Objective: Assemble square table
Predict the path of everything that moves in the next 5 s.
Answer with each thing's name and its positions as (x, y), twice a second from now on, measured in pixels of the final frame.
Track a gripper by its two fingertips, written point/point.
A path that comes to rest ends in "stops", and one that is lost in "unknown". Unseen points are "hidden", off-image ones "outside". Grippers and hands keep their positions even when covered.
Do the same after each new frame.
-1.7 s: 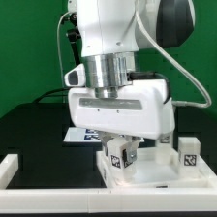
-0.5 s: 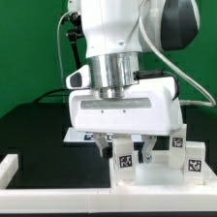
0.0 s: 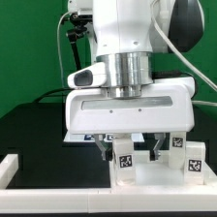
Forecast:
gripper: (111, 160)/(150, 160) (117, 161)/(133, 162) (125, 159)/(129, 164) (125, 157)/(129, 166) (114, 156)/(139, 162) (108, 155)/(142, 154) (114, 155)/(130, 156) (118, 152)/(120, 158) (118, 151)/(130, 159) (105, 156)/(140, 158) (111, 160)/(133, 160)

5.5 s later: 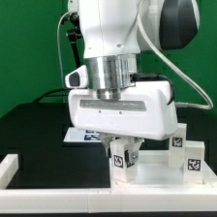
white table leg: (124, 162) (127, 163) stops
gripper: (115, 158)/(128, 161) (129, 158)/(129, 164) (125, 155)/(142, 165) (115, 157)/(147, 163) (115, 160)/(146, 162) (120, 160)/(133, 163) (128, 158)/(129, 164) (120, 154)/(139, 162) (111, 156)/(146, 161) (112, 160)/(143, 161) (119, 159)/(133, 162)

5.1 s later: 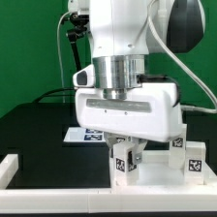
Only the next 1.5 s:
gripper: (119, 158)/(131, 162) (127, 158)/(127, 164) (129, 158)/(124, 164) (132, 156)/(121, 168)

